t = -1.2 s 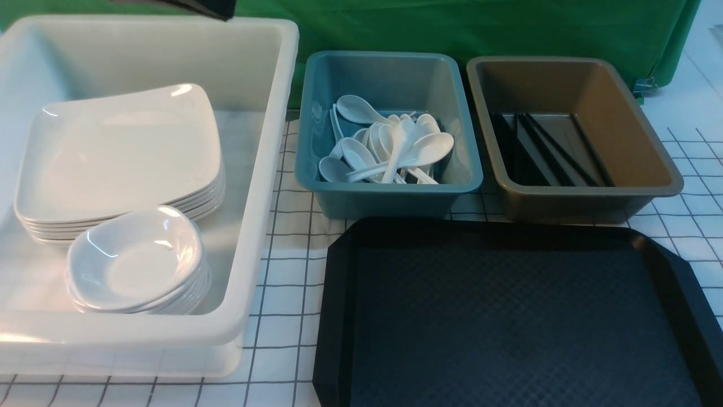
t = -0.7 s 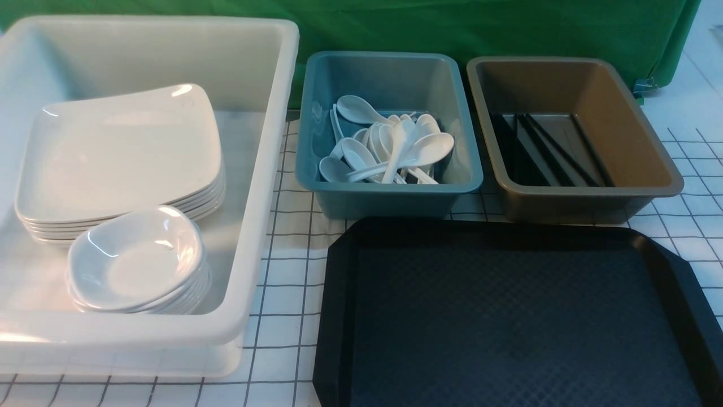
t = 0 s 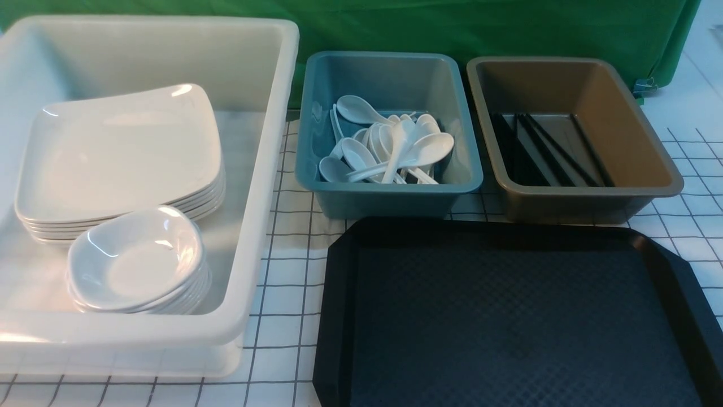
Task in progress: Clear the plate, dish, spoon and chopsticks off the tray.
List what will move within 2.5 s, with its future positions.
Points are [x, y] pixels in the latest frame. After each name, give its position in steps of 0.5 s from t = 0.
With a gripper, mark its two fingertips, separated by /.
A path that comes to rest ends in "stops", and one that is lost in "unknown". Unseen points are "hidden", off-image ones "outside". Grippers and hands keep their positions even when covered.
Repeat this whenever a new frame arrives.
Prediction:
robot's left gripper: outside outside outside outside [2, 360]/[5, 360] [2, 360]/[5, 360]

